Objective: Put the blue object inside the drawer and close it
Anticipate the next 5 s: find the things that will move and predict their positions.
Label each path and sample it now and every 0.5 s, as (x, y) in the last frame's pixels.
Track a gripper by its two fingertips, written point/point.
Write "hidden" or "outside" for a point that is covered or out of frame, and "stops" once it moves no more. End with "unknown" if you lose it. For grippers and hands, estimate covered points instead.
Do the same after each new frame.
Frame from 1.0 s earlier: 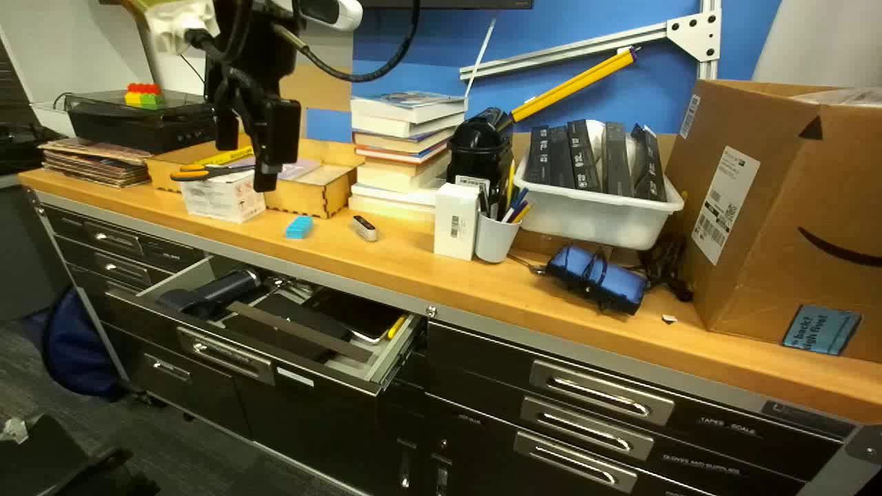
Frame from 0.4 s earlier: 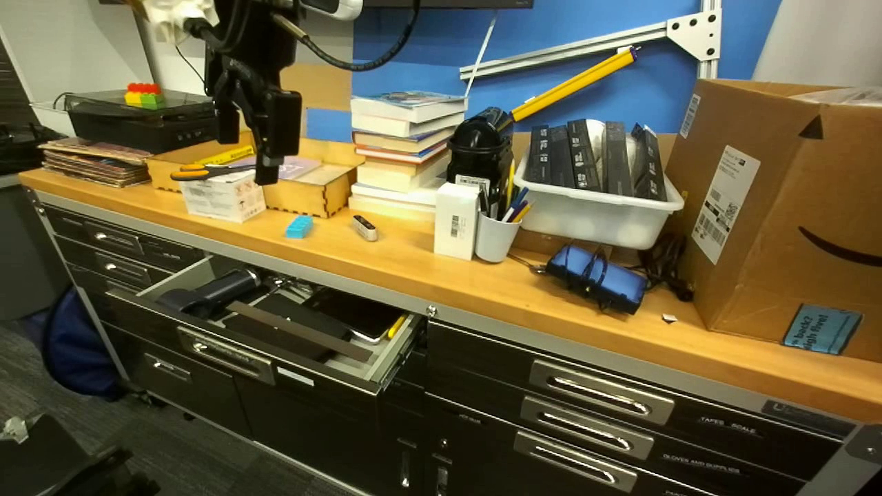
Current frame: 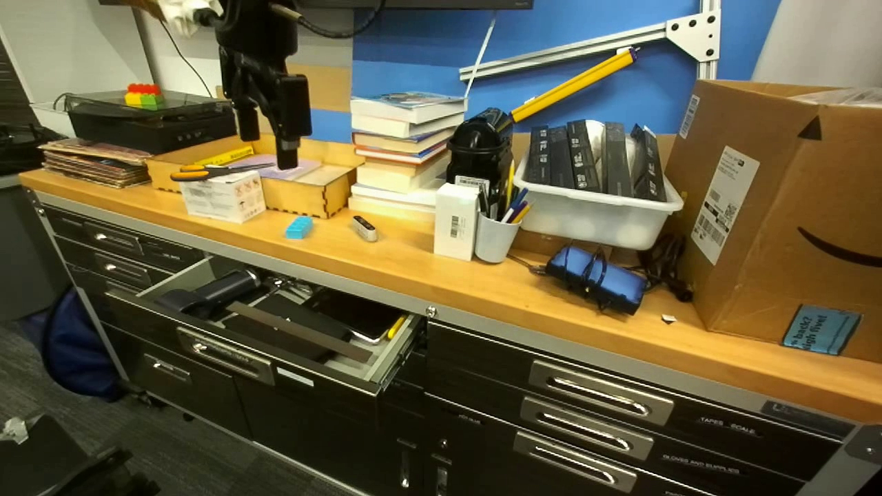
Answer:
blue toy brick: (299, 227) (299, 227) (299, 227) (299, 227) (299, 227) (299, 227) (297, 228) (290, 236) (275, 275) (268, 310) (273, 331)
gripper: (289, 168)/(254, 143) (302, 169)/(270, 162) (299, 211)/(266, 204) (301, 234)/(268, 227) (311, 231)/(291, 226) (308, 232)/(291, 228) (306, 232)/(295, 229) (294, 242)/(285, 240) (280, 281)/(272, 279) (269, 298)/(256, 295) (269, 299)/(253, 295)

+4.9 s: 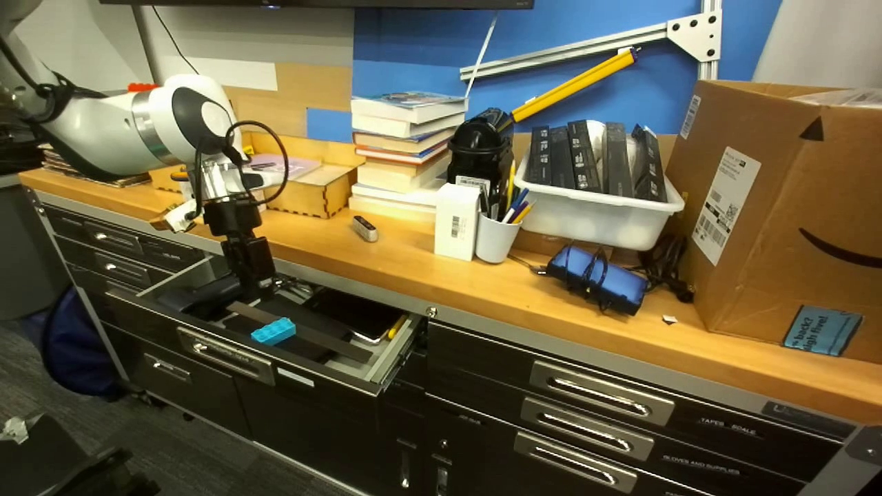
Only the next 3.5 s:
black drawer with silver handle: (265, 331) (265, 331) (265, 331) (268, 330) (282, 324) (298, 317) (311, 308) (316, 304)
gripper: (269, 299)/(253, 295) (270, 301)/(251, 296) (281, 329)/(255, 319) (283, 359)/(251, 345) (263, 413)/(229, 394) (283, 405)/(264, 380) (304, 373)/(295, 347) (307, 369)/(303, 343)

